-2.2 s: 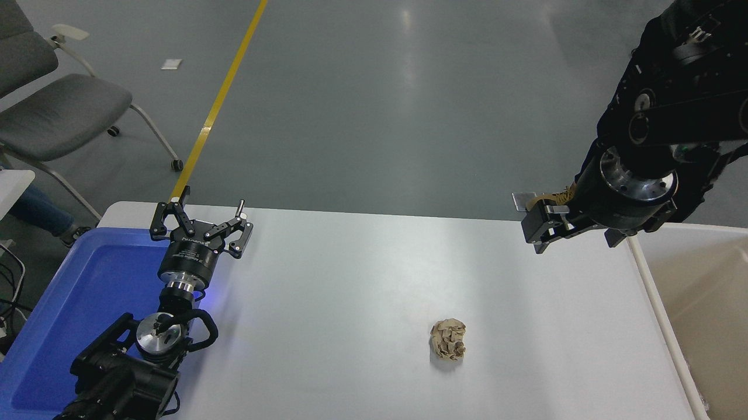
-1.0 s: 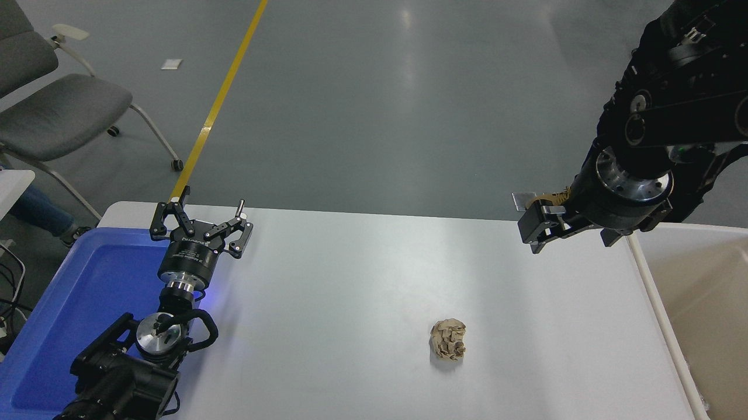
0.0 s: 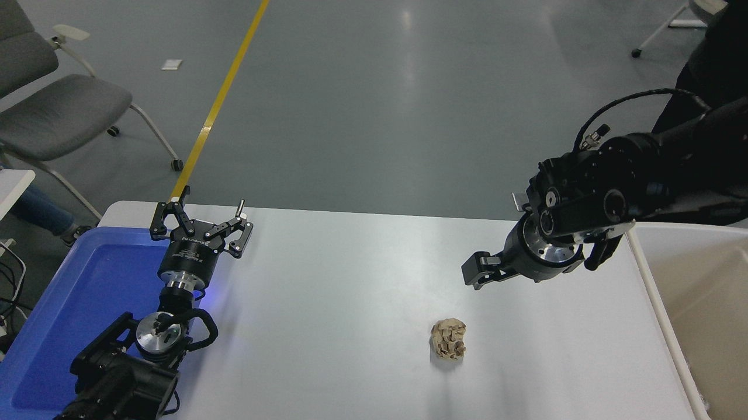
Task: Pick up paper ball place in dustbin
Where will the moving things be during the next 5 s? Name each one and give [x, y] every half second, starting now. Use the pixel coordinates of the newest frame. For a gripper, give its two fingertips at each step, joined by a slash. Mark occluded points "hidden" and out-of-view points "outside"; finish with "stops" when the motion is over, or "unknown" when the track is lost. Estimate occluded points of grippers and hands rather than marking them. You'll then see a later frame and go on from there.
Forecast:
crumpled brown paper ball: [448, 338] [448, 338] [448, 338] [448, 338] [452, 337] [455, 333] [460, 322] [490, 283] [570, 199] [703, 131] hidden
robot's right gripper: [485, 279]/[540, 273] [451, 308]/[500, 307] [447, 323]/[492, 328] [440, 338]/[485, 345] [441, 337]/[481, 345] [459, 340]/[459, 340] [449, 336]/[449, 336] [504, 271]/[504, 271] [574, 201]/[574, 201] [716, 124]/[716, 124] outside

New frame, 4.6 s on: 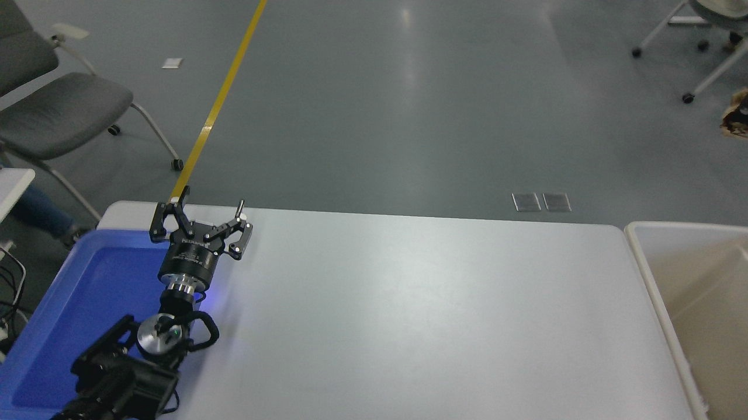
crumpled brown paper ball: [739, 114] hidden hidden hidden hidden hidden [741, 322] hidden hidden hidden hidden
robot's right gripper: outside outside outside outside outside outside outside outside outside/[745, 307] [727, 189]/[709, 234] [615, 138]/[585, 179]

